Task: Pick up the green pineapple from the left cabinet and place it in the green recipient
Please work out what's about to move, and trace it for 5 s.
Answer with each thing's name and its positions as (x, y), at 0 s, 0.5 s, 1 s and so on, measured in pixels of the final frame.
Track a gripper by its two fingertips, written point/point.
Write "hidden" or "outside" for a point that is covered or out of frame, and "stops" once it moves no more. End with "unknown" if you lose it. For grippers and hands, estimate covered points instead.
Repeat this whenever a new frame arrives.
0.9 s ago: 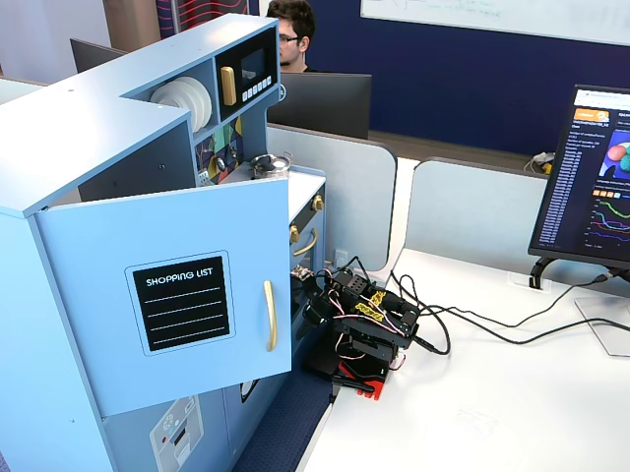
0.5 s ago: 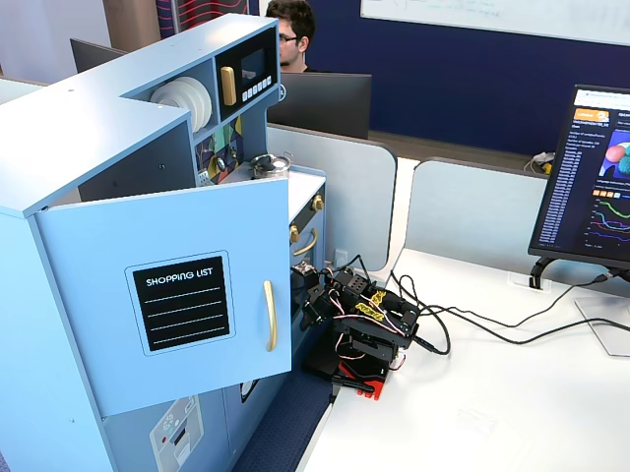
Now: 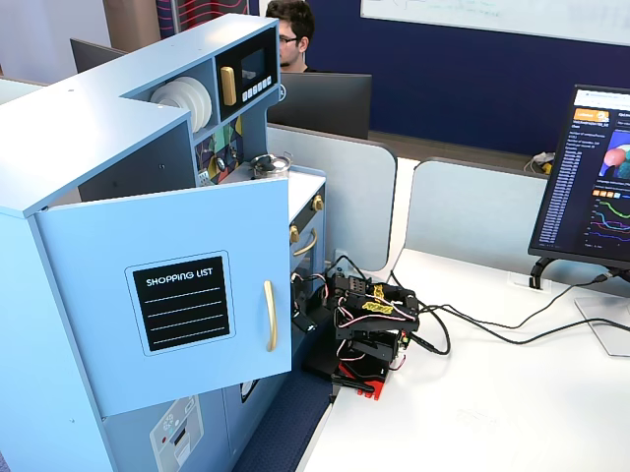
black robot gripper: (247, 315)/(249, 309) (243, 320)/(243, 311) (225, 310)/(224, 293) (208, 313)/(206, 293) (193, 312)/(191, 292) (178, 310)/(176, 291) (172, 307)/(171, 293) (167, 304)/(166, 293) (176, 301)/(175, 290) (210, 284)/(210, 273) (239, 237)/(243, 227)

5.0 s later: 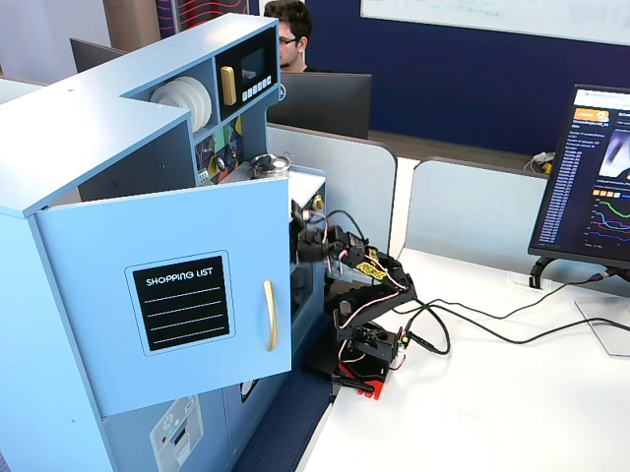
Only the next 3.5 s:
green toy pineapple: hidden (236, 183) (206, 187) hidden hidden hidden hidden hidden
black robot gripper: (239, 237)/(243, 227) (234, 190)/(241, 182) (204, 193)/(212, 185) (216, 201)/(226, 189) (230, 216)/(241, 201) (251, 254)/(257, 244) (259, 278)/(264, 271) (267, 303)/(270, 298)

